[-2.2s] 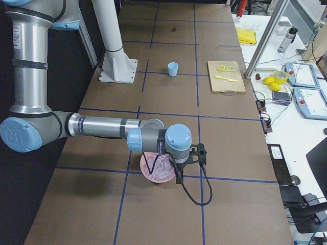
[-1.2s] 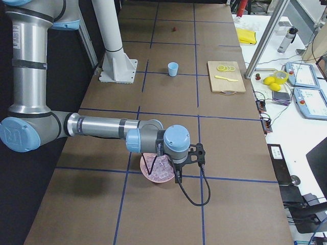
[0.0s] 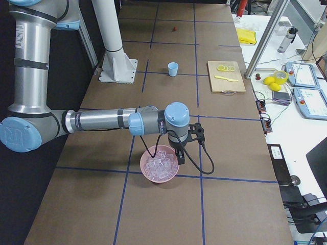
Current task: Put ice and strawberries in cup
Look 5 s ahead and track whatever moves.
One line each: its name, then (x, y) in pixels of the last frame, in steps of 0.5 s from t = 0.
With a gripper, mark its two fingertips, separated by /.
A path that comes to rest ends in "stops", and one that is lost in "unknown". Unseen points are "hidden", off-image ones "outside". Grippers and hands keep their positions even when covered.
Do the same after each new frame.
black robot gripper: (181, 165)/(181, 163) (178, 163)/(177, 161) (175, 162)/(174, 160) (175, 162)/(173, 160) (175, 164)/(172, 161) (174, 165)/(171, 162) (173, 167)/(169, 163) (171, 168)/(168, 164) stops

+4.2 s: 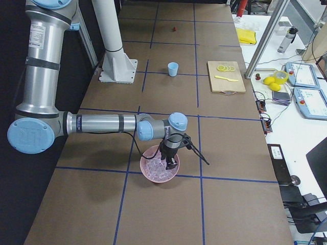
clear ice cube: (168, 167) (168, 167) (168, 167) (168, 167) (176, 153) (184, 138) (191, 121) (188, 93) (185, 71) (179, 66) (175, 63)
black robot gripper: (170, 169)/(167, 165) (170, 169)/(167, 165) (169, 168)/(167, 165) (169, 168)/(168, 165) (177, 154)/(175, 151) (186, 139)/(184, 137) (192, 122)/(190, 120) (189, 94)/(188, 92) (185, 72)/(186, 70) (179, 66)/(180, 65) (175, 63)/(175, 62)

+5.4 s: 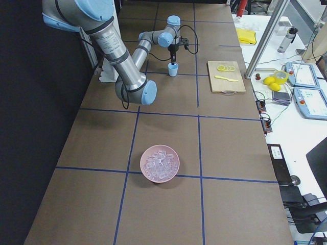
black robot gripper: (173, 64)/(173, 63) (173, 65)/(173, 63) (173, 65)/(173, 62) (175, 65)/(175, 64) (178, 71)/(179, 70) (181, 87)/(182, 85) (178, 107)/(177, 104) (174, 126)/(173, 124) (171, 141)/(169, 139) (167, 151)/(166, 149) (163, 162)/(162, 159)

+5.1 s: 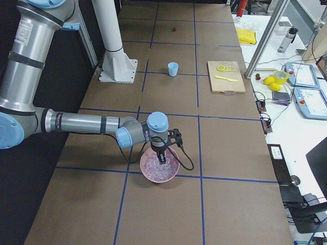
clear ice cube: (159, 166) (159, 166) (159, 166) (159, 166) (159, 166) (159, 166) (159, 166) (160, 165) (166, 151) (171, 137) (176, 119)
black robot gripper: (162, 164)/(161, 162) (162, 165)/(161, 162) (162, 165)/(161, 162) (161, 166)/(160, 163) (161, 167)/(159, 164) (160, 168)/(158, 165) (160, 167)/(159, 165) (160, 166)/(159, 164) (166, 152)/(165, 150) (172, 138)/(171, 136) (176, 120)/(175, 118)

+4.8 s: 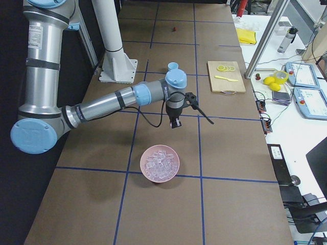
clear ice cube: (175, 127) (176, 101) (177, 75) (177, 63) (176, 63) (174, 63) hidden hidden hidden hidden hidden
black robot gripper: (176, 128)/(175, 126) (177, 102)/(176, 100) (177, 76)/(178, 74) (177, 63)/(178, 62) (176, 63)/(176, 62) (174, 63)/(175, 62) (175, 64)/(175, 62) (178, 67)/(178, 65) (183, 71)/(184, 69) (188, 85)/(188, 83) (187, 114)/(187, 111)

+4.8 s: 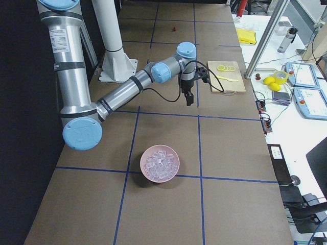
black robot gripper: (190, 106)/(190, 104) (181, 131)/(180, 128) (172, 155)/(171, 152) (167, 169)/(166, 166) (165, 173)/(164, 170) (163, 176)/(163, 173) stops

